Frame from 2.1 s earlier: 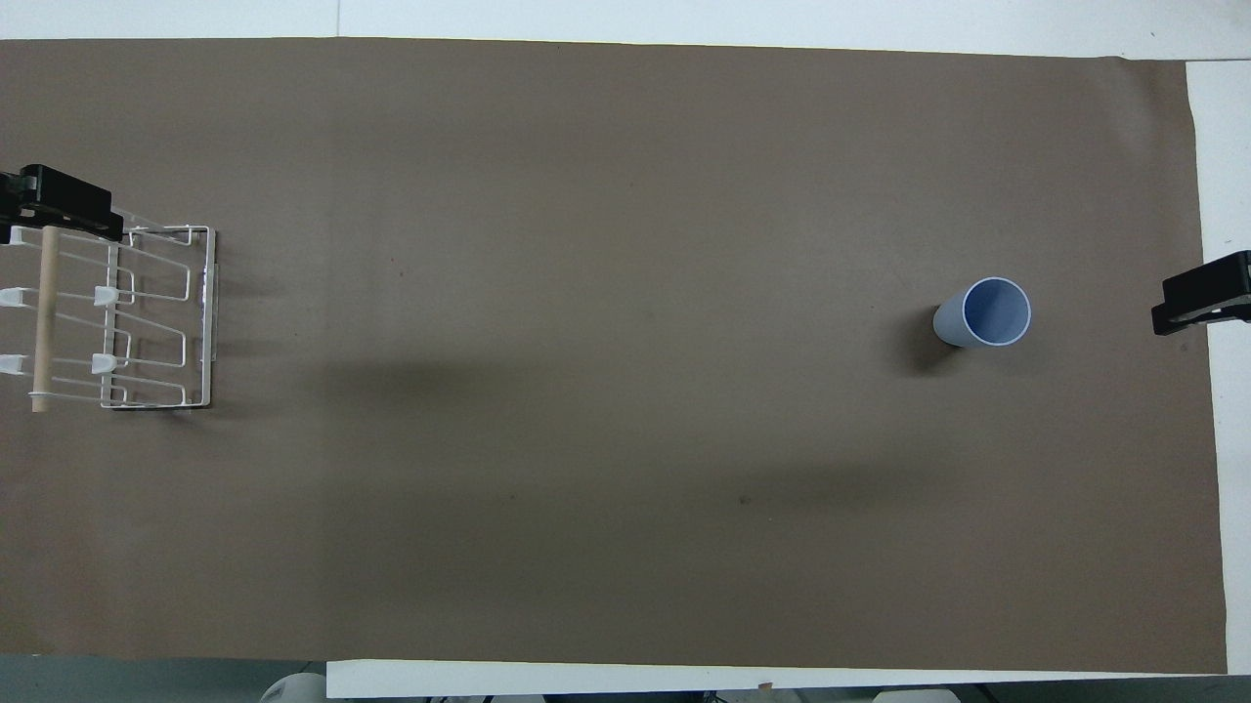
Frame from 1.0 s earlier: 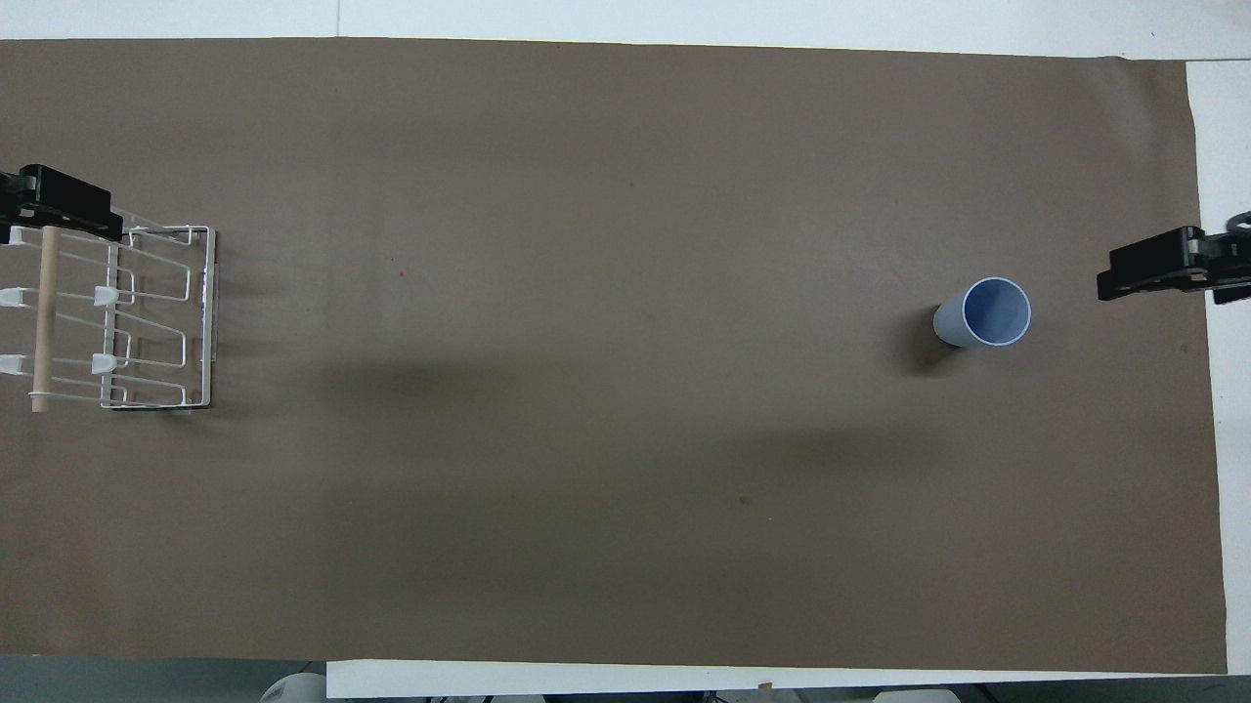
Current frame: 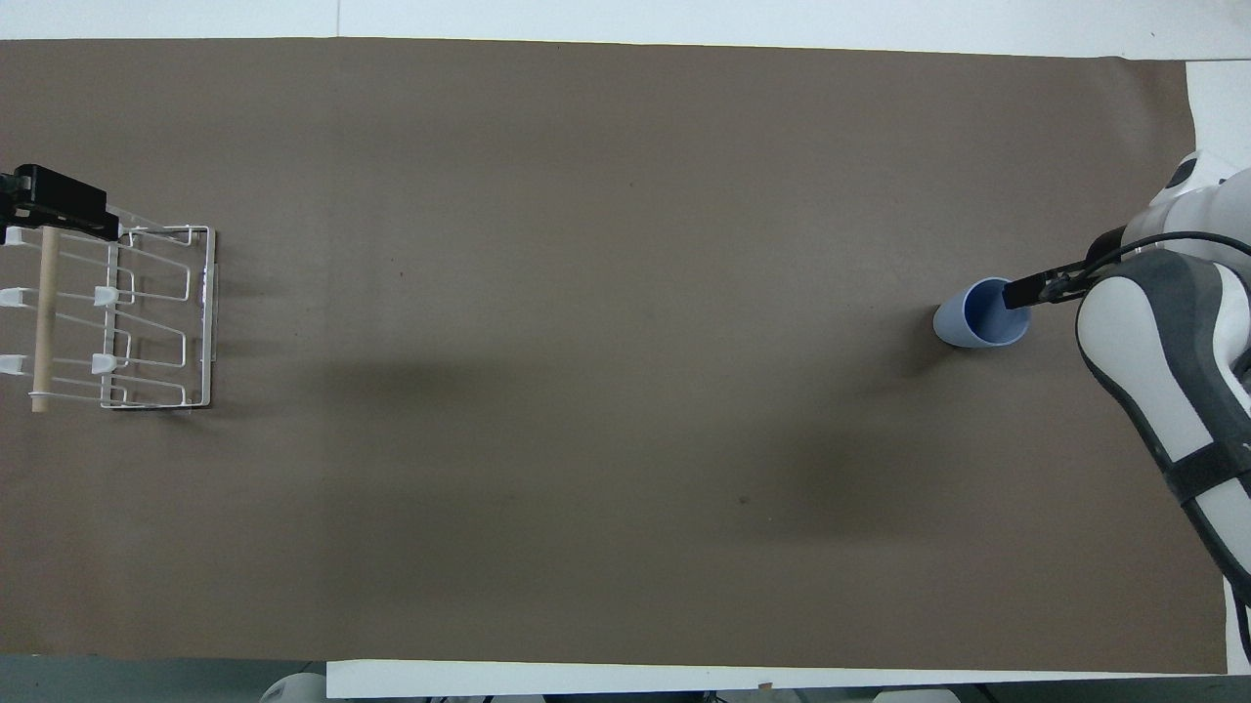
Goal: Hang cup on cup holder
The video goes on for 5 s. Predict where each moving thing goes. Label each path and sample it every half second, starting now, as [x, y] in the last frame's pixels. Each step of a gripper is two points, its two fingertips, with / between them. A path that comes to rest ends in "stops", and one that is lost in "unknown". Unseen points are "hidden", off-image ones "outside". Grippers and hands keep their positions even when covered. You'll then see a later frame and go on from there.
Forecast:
blue plastic cup: [983, 312] [983, 312] [983, 312] [983, 312] [869, 300] [661, 278] [543, 283] [541, 303] stops
robot's left gripper: [103, 226]/outside [103, 226]/outside [103, 226]/outside [105, 229]/outside [105, 247]/outside [198, 268]/[102, 307] [311, 284]/[246, 366] [372, 246]/[348, 346] [438, 264]/[427, 366] [494, 255]/[492, 355] [528, 264]/[527, 357]
robot's right gripper: [1077, 284]/[1007, 299] [1046, 300]/[987, 312] [1014, 308]/[998, 312] [1007, 307]/[1004, 308] [889, 309]/[887, 309] [642, 302]/[639, 300] [556, 315]/[553, 312] [572, 334]/[569, 332] stops

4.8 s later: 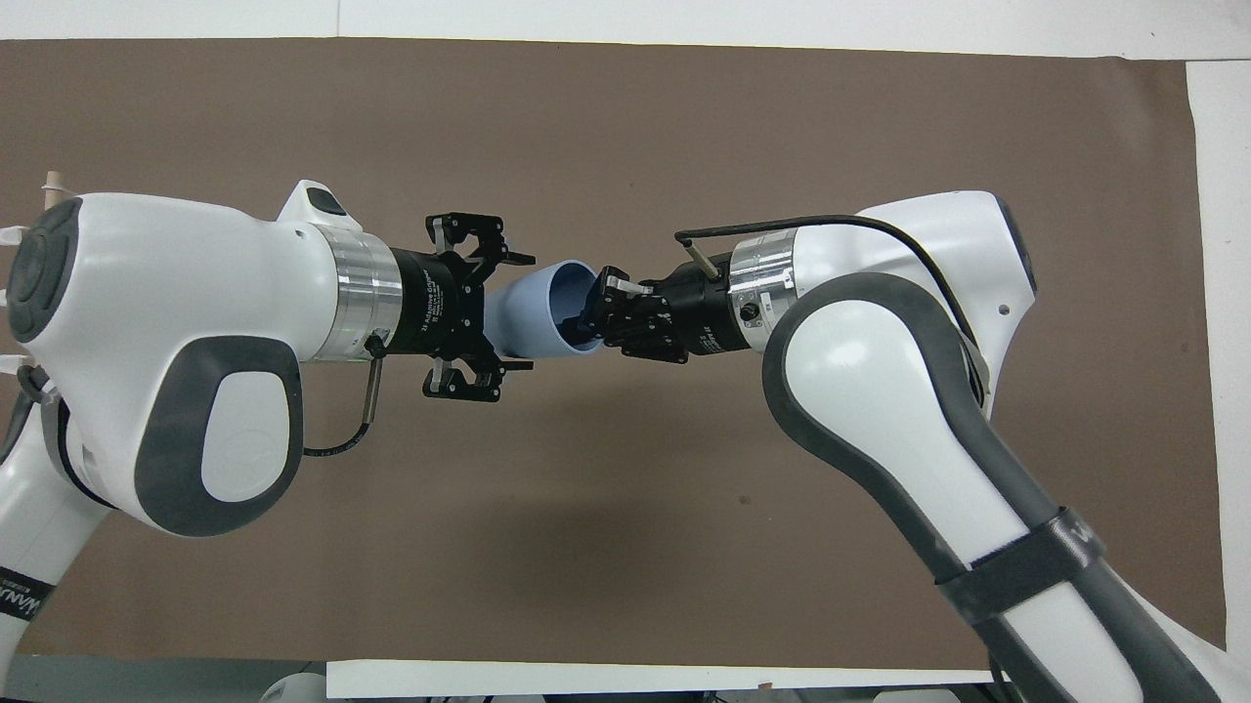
blue plastic cup: [540, 311] [545, 311] [514, 311] [407, 312] [240, 288] [27, 234] hidden hidden hidden hidden hidden
robot's left gripper: [522, 260]/[520, 356] [537, 272]/[537, 350] [540, 273]/[541, 352] [446, 281]/[444, 354] [217, 249]/[214, 323] [56, 193]/[45, 269] [56, 184]/[36, 254] [26, 166]/[5, 236] [43, 164]/[22, 232] [58, 178]/[38, 244] [85, 193]/[66, 256]
robot's right gripper: [571, 335]/[568, 333] [573, 333]/[570, 331] [619, 324]/[587, 298] [858, 255]/[800, 214] [1168, 290]/[1064, 271] outside/[1138, 318] [1246, 329]/[1129, 324] outside/[1136, 325] stops

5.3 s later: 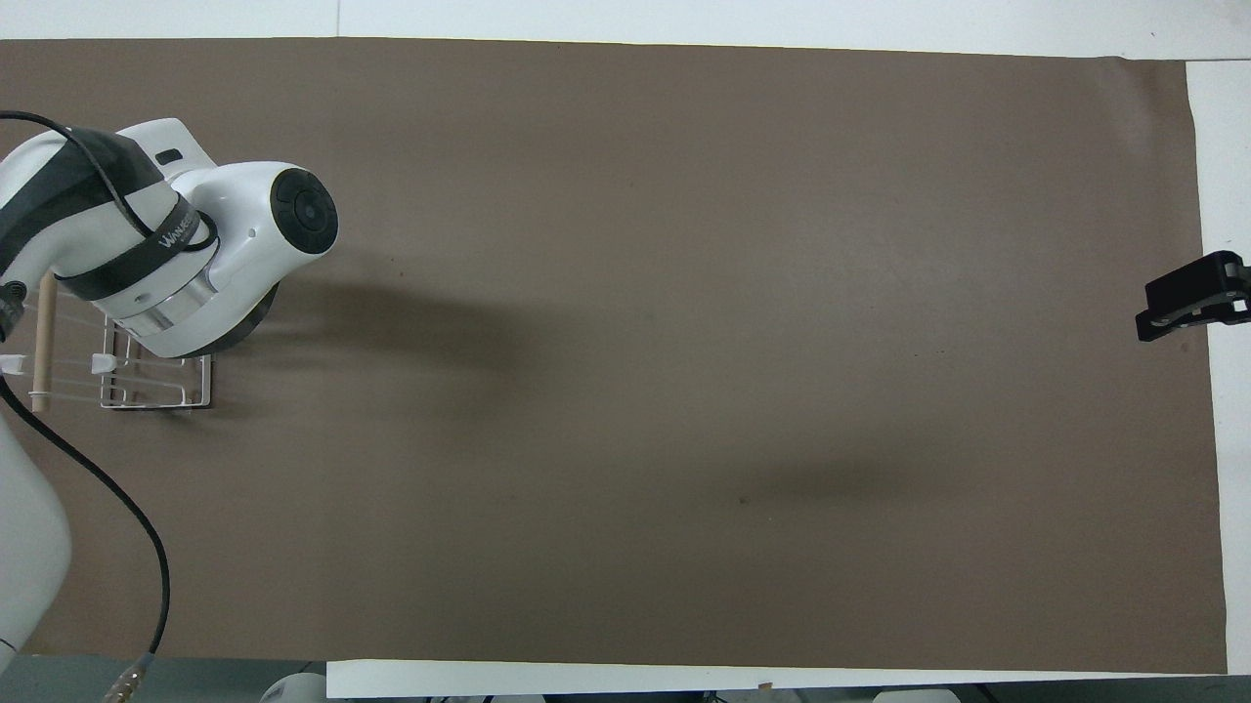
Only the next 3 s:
robot's left gripper: [95, 192]/[72, 265] [101, 180]/[76, 257] [51, 136]/[7, 218] [54, 167]/outside [113, 202]/[21, 257] [113, 224]/[6, 236] [71, 200]/outside

